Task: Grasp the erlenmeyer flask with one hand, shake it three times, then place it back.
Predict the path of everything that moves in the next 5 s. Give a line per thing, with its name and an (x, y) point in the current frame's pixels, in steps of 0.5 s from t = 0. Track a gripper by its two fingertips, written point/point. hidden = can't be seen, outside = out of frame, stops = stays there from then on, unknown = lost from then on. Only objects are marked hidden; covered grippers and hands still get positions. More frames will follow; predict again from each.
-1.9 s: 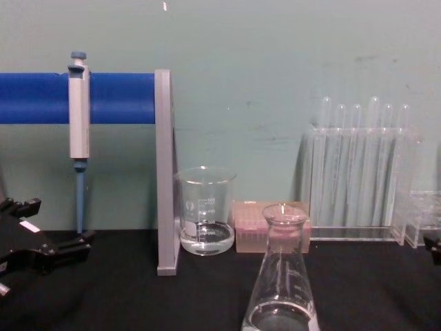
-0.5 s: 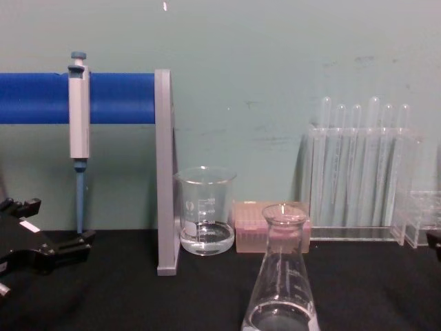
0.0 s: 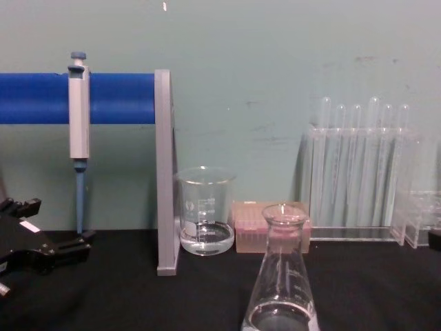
robot's right gripper: (434, 237)/outside (393, 238)/(435, 208) (343, 241)/(380, 210) (312, 247)/(347, 218) (292, 249)/(326, 221) (274, 248)/(308, 221) (264, 249)/(298, 221) (258, 246)/(292, 220) stops

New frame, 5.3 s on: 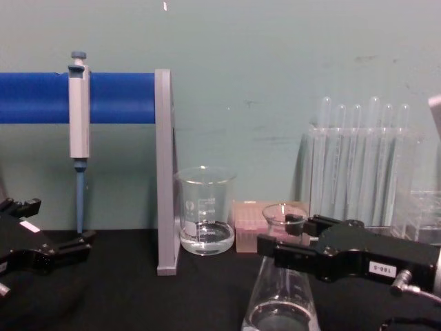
glass erlenmeyer flask: (282, 290) (282, 289) (283, 288) (285, 278) (289, 261) (300, 229) (310, 214) (306, 216) (280, 221) (247, 231) (250, 224)
robot's right gripper: (260, 240)/(287, 220) (266, 235)/(282, 224) (266, 235)/(282, 224) (268, 235)/(284, 223) (275, 204)/(292, 194) (291, 169)/(308, 160) (300, 157)/(318, 149) (301, 157)/(319, 149) (268, 161)/(286, 153) (222, 173)/(240, 162) (237, 161)/(257, 152)

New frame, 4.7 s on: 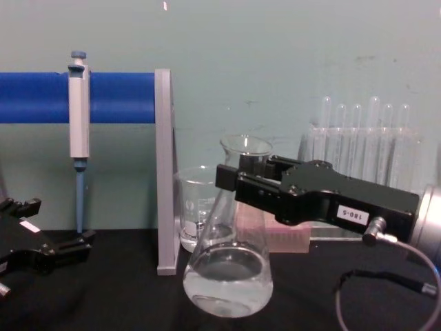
glass erlenmeyer flask: (234, 234) (271, 215) (345, 194) (397, 187) (391, 188) (361, 193) (298, 206) (256, 218) (264, 215) (331, 194) (396, 182)
robot's right gripper: (221, 171)/(239, 160) (260, 153)/(280, 144) (342, 136)/(362, 130) (404, 130)/(427, 126) (405, 131)/(428, 127) (354, 134)/(375, 128) (285, 146)/(305, 138) (239, 155)/(259, 145) (242, 153)/(262, 143) (316, 134)/(336, 128) (394, 123)/(416, 118)

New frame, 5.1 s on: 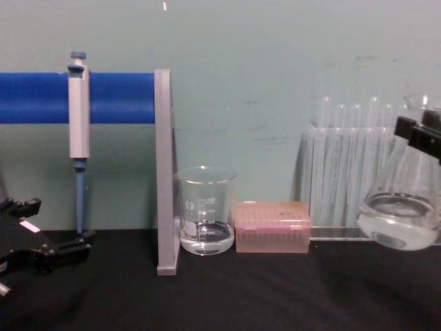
glass erlenmeyer flask: (409, 180) (403, 183) (354, 195) (306, 211) (287, 220) (283, 223) (280, 234) (277, 256) (276, 277) (274, 286) (273, 289)
robot's right gripper: (403, 124)/(426, 118) (403, 126)/(425, 121) (345, 138)/(365, 132) (290, 153)/(310, 145) (274, 160)/(293, 152) (270, 162)/(289, 154) (266, 173)/(285, 165) (261, 199)/(280, 189) (259, 222)/(277, 211) (257, 229)/(274, 218) (255, 234)/(273, 223)

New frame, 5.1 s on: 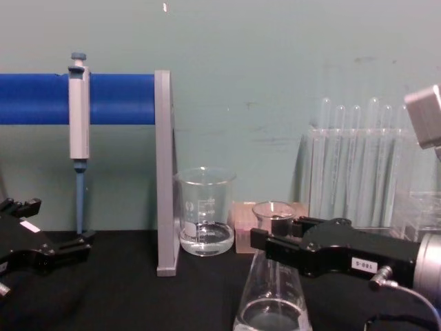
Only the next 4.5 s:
robot's right gripper: (255, 234)/(272, 223) (255, 235)/(272, 224) (254, 240)/(273, 228) (246, 244)/(281, 221) (245, 244)/(283, 220) (246, 246)/(284, 221) (271, 260)/(309, 235) (336, 248)/(377, 228) (381, 221)/(432, 206) (388, 238)/(440, 226)

